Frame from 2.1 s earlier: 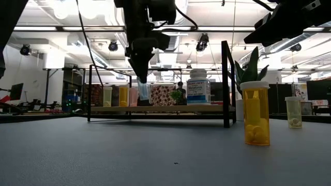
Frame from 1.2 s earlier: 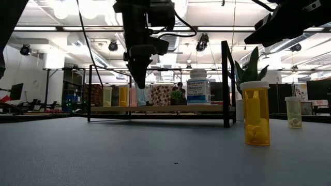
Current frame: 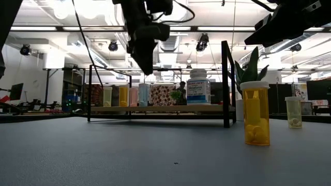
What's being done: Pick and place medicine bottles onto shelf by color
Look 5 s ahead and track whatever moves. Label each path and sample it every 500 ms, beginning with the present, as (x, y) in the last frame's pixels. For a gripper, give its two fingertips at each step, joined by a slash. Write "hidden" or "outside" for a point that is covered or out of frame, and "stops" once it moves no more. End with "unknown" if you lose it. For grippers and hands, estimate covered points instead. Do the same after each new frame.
orange pill bottle: (255, 113) (255, 113) (255, 113) (255, 113) (255, 113) (255, 113) (255, 113) (255, 113) (250, 100) (242, 77) (233, 55)
robot's left gripper: (146, 74)/(149, 73) (152, 70)/(153, 70) (146, 81)/(146, 81) (145, 82)/(145, 82) (145, 82)/(145, 82) (145, 72)/(145, 72) outside outside outside outside outside
robot's right gripper: (243, 43)/(243, 43) (243, 43)/(243, 43) (243, 43)/(243, 43) (243, 43)/(243, 43) (243, 43)/(243, 43) (243, 43)/(243, 43) (234, 34)/(231, 38) (241, 20)/(225, 31) (260, 95)/(240, 95) (248, 100)/(234, 99) (236, 61)/(224, 65)

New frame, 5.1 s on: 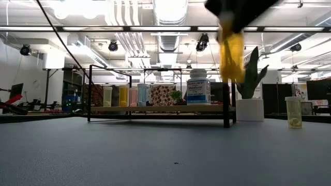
orange pill bottle: (232, 50) (196, 51) (160, 52) (156, 73) (152, 94) stops
robot's right gripper: (225, 38)/(215, 45) outside/(159, 1) (157, 46)/(160, 48) (152, 81)/(155, 82) (149, 87)/(152, 88) (149, 88)/(152, 89) (150, 90)/(153, 91) (149, 91)/(153, 91) (148, 90)/(152, 91) (148, 78)/(152, 80) (159, 86)/(159, 86)

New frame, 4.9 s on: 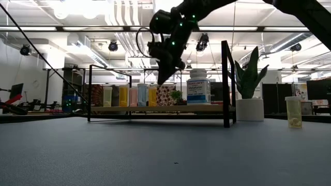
robot's left gripper: outside outside outside outside outside outside outside (138, 8)/(138, 7) outside outside outside
robot's right gripper: (158, 83)/(159, 83) (155, 89)/(155, 89) (156, 87)/(156, 87) (167, 39)/(167, 39) (204, 27)/(204, 27) (207, 35)/(207, 35) (207, 39)/(207, 39) (208, 39)/(208, 39) (209, 42)/(209, 42) (210, 45)/(210, 45) (210, 45)/(210, 45)

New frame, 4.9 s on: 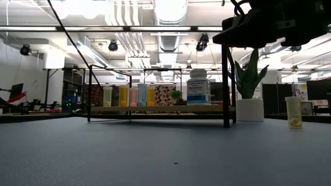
white melatonin bottle: hidden hidden hidden hidden (173, 2) (175, 43) (177, 84) (179, 88) (179, 90) (179, 90) (183, 91)
robot's left gripper: outside outside outside outside outside (169, 36)/(170, 36) (172, 80)/(173, 81) (177, 81)/(178, 82) (176, 72)/(177, 73) (170, 69)/(169, 69) (175, 78)/(175, 78)
robot's right gripper: (210, 45)/(210, 45) (210, 45)/(210, 45) (212, 37)/(212, 37) (224, 7)/(224, 7) (237, 4)/(237, 4) (239, 10)/(239, 10) (239, 11)/(239, 11) stops

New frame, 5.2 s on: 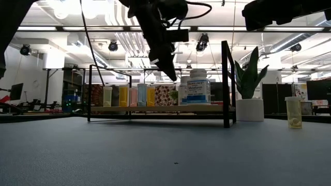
white melatonin bottle: (186, 91) (186, 91) (186, 91) (186, 91) (186, 91) (185, 91) hidden hidden hidden hidden (193, 91)
robot's left gripper: (174, 78)/(174, 79) (178, 57)/(178, 57) (181, 24)/(181, 24) (148, 8)/(147, 8) (135, 4)/(134, 4) stops
robot's right gripper: (240, 14)/(240, 14) (239, 11)/(239, 11) outside outside (186, 61)/(186, 61) (183, 79)/(183, 79) (193, 77)/(193, 77) (185, 69)/(185, 69) (192, 78)/(192, 78) (200, 79)/(200, 79) (199, 76)/(199, 76)

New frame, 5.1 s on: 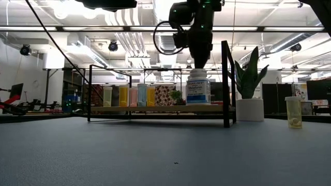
white melatonin bottle: (193, 91) (193, 91) (193, 91) (193, 91) (193, 91) (193, 91) (193, 91) (193, 91) (193, 91) hidden (203, 91)
robot's left gripper: (134, 5)/(134, 4) (134, 5)/(134, 4) (134, 8)/(134, 8) outside outside (94, 13)/(94, 13) (91, 3)/(91, 3) stops
robot's right gripper: (196, 76)/(196, 76) (186, 75)/(186, 75) (186, 72)/(186, 72) (186, 71)/(186, 71) (186, 70)/(186, 70) (193, 61)/(193, 61) (197, 53)/(197, 53) (195, 58)/(195, 58) (191, 62)/(191, 62) (193, 78)/(193, 78) (201, 78)/(201, 78)

